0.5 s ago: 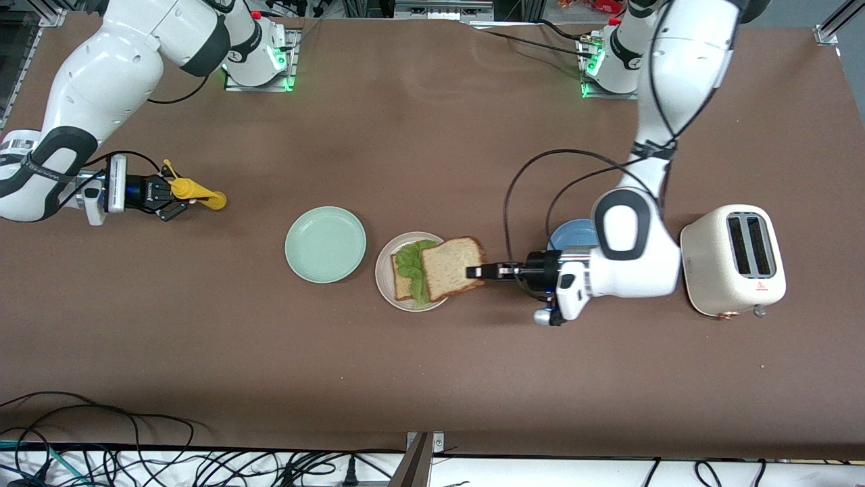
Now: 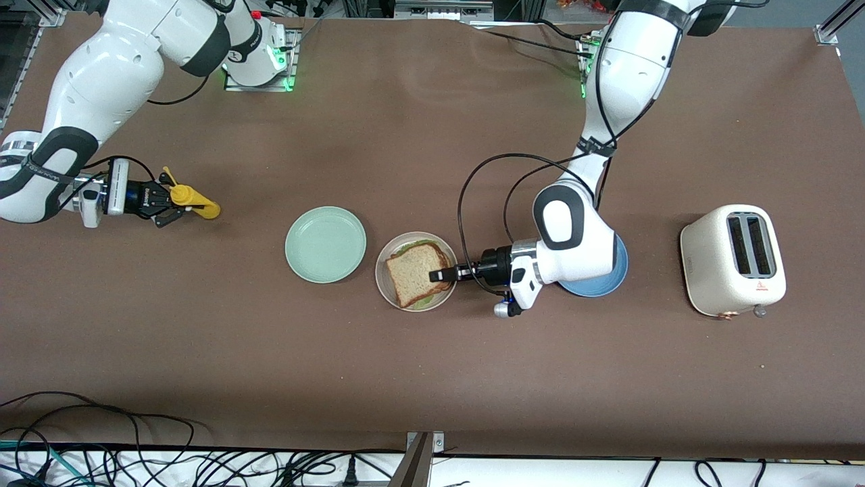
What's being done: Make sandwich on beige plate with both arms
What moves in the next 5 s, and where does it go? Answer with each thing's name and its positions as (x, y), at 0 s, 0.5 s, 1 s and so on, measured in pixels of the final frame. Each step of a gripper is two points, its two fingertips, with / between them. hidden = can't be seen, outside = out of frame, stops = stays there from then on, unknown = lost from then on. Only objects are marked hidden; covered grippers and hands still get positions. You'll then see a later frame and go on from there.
robot's left gripper: (430, 276)/(431, 276) (427, 274)/(429, 274) (425, 270)/(427, 270) (434, 274)/(451, 277) (466, 285)/(490, 290) (538, 282)/(570, 286) (643, 271)/(684, 273) (691, 238)/(736, 239) (727, 195)/(777, 196) (730, 166)/(786, 165) (722, 173)/(774, 171)
robot's right gripper: (205, 205)/(205, 204) (210, 213)/(211, 202) (205, 222)/(207, 193) (177, 221)/(181, 186) (132, 223)/(135, 185) (123, 232)/(128, 194) (120, 247)/(132, 213) (113, 241)/(139, 220) (111, 227)/(152, 215) (68, 232)/(121, 226) (67, 216)/(119, 215)

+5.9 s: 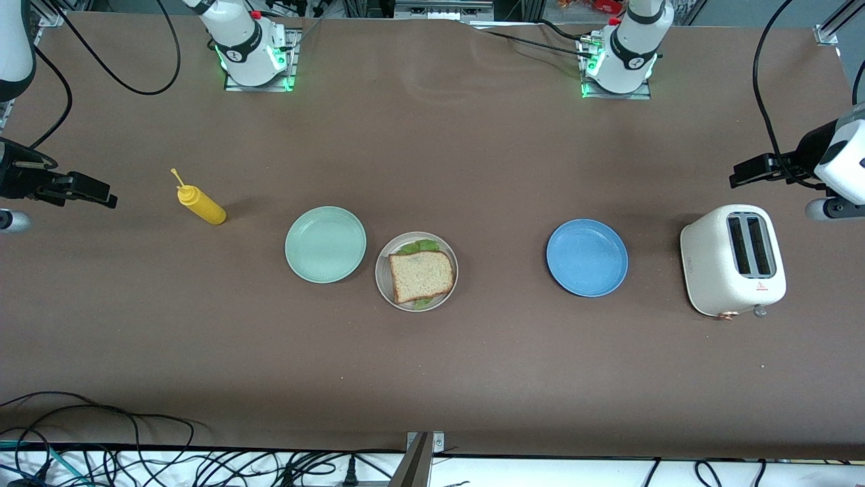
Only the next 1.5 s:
robot's right gripper: (65, 201)/(112, 203) (55, 202)/(104, 205) (40, 202)/(91, 206) (45, 202)/(96, 205)

